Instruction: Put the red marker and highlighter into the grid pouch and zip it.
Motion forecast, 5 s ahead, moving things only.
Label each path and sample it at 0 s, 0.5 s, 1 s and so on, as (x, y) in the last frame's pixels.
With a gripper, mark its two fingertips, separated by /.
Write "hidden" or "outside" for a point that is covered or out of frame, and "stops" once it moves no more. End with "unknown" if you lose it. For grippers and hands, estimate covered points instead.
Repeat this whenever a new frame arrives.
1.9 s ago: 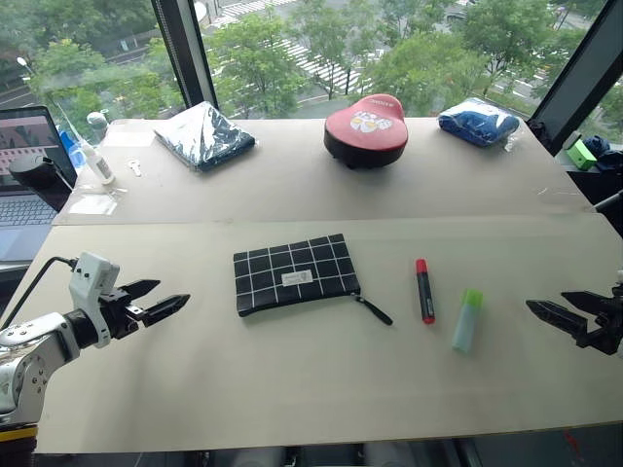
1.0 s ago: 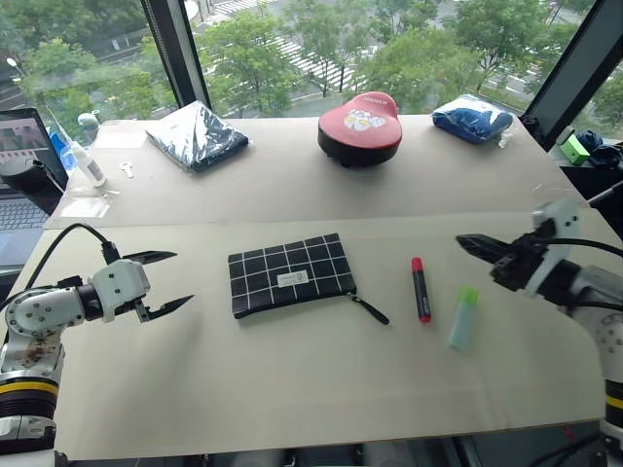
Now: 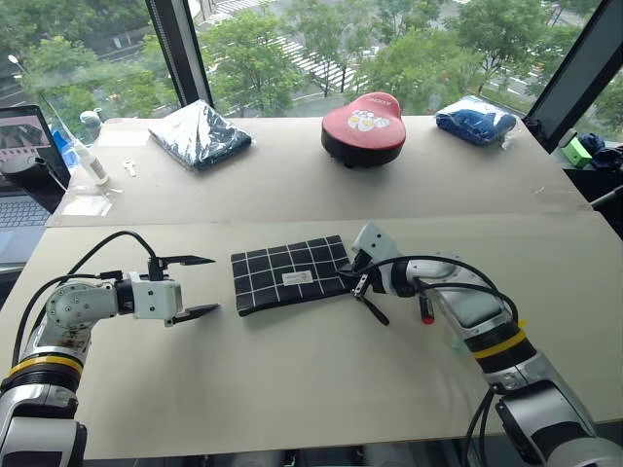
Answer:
black grid pouch: (296, 275) (296, 275) (296, 275) (296, 271) (298, 268) (301, 255) (303, 247) (305, 240) (309, 241) (314, 241) (314, 236)
left gripper: (216, 261)/(220, 306) (236, 265)/(238, 310) (260, 268)/(261, 312) (269, 286)/(271, 299) (272, 290)/(275, 294) (280, 277)/(282, 281) (283, 268)/(287, 271) (287, 259)/(291, 263) (290, 259)/(294, 263) (294, 256)/(298, 260) (296, 254)/(300, 258)
right gripper: (341, 269)/(336, 271) (341, 269)/(337, 271) (342, 269)/(337, 271) (342, 269)/(337, 272) (348, 261)/(337, 271) (372, 234)/(358, 247) (374, 239)/(358, 251) (371, 244)/(359, 251) (351, 252)/(344, 255) (317, 265)/(311, 269) (320, 254)/(310, 269)

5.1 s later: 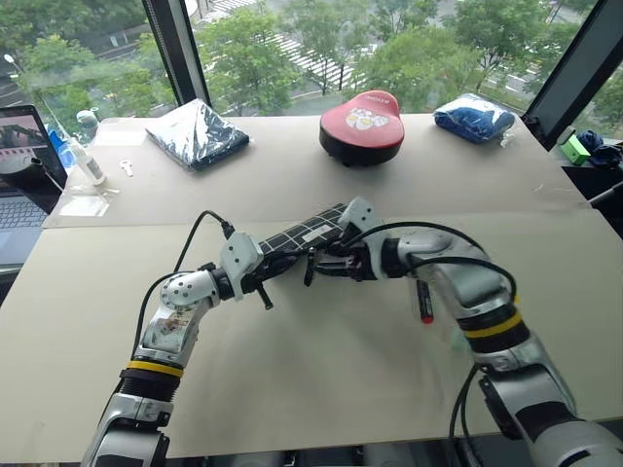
black grid pouch: (313, 235) (321, 226) (328, 225) (327, 227) (322, 227) (324, 227) (329, 231) (332, 235) (333, 237) stops
green highlighter: (467, 321) (467, 321) (473, 322) (478, 323) (473, 317) (451, 226) (417, 231) (404, 239) (401, 244) (389, 243) hidden
left gripper: (296, 254)/(300, 258) (301, 239)/(305, 243) (310, 242)/(313, 246) (309, 243)/(312, 247) (303, 240)/(307, 244) (305, 241)/(309, 245) (310, 248)/(313, 252) (311, 251)/(315, 255) stops
right gripper: (322, 250)/(311, 269) (450, 257)/(422, 271) (484, 306)/(456, 312) (486, 309)/(458, 315) (470, 307)/(457, 309) (443, 216)/(430, 227) (406, 221)/(400, 234) (392, 229)/(388, 243) (389, 234)/(385, 249) (370, 234)/(367, 249) (339, 238)/(338, 255)

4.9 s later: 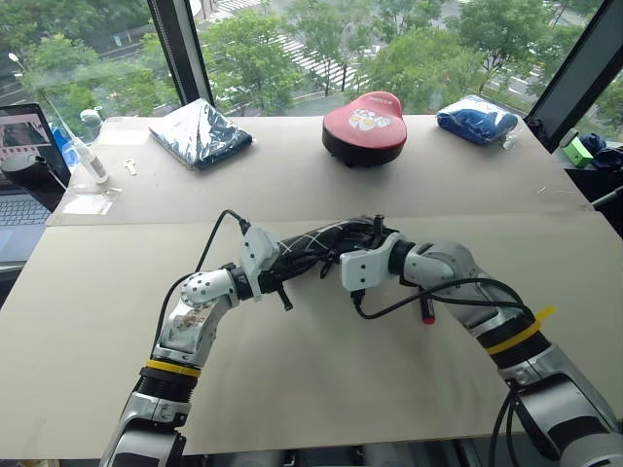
red-capped marker: (424, 291) (424, 291) (424, 291) (430, 292) (435, 293) (442, 279) (450, 232) (405, 249) (372, 247) hidden hidden
right gripper: (339, 241)/(338, 254) (341, 224)/(337, 258) (400, 231)/(387, 266) (449, 271)/(417, 289) (445, 284)/(413, 298) (439, 273)/(430, 279) (447, 225)/(439, 234) (401, 241)/(397, 252) (359, 240)/(357, 251) (336, 248)/(334, 260) (350, 266)/(341, 280)

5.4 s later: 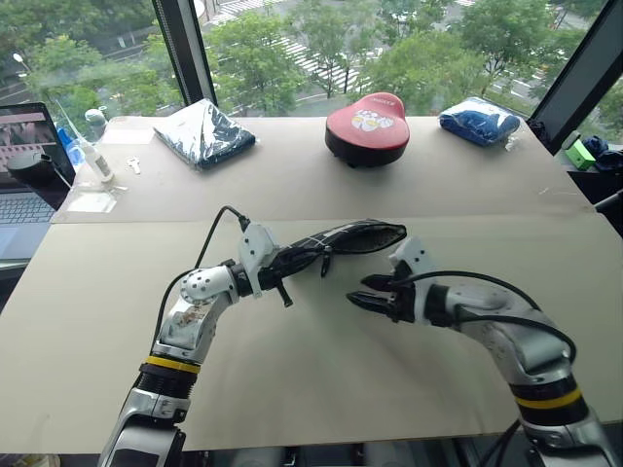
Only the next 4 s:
black grid pouch: (338, 242) (335, 241) (335, 241) (343, 246) (345, 246) (345, 244) (355, 257) (351, 277) (347, 277)
left gripper: (314, 251)/(318, 255) (313, 252)/(317, 256) (314, 252)/(318, 256) (319, 255)/(323, 259) (320, 255)/(324, 259) (319, 253)/(323, 257) (326, 266)/(330, 270) (331, 270)/(336, 314) (214, 272)/(236, 292)
right gripper: (360, 281)/(346, 296) (326, 265)/(311, 277) (324, 258)/(317, 263) (372, 264)/(366, 268) (397, 259)/(387, 267) (414, 250)/(399, 263) (470, 254)/(454, 267) (470, 268)/(454, 282) (473, 274)/(458, 285)

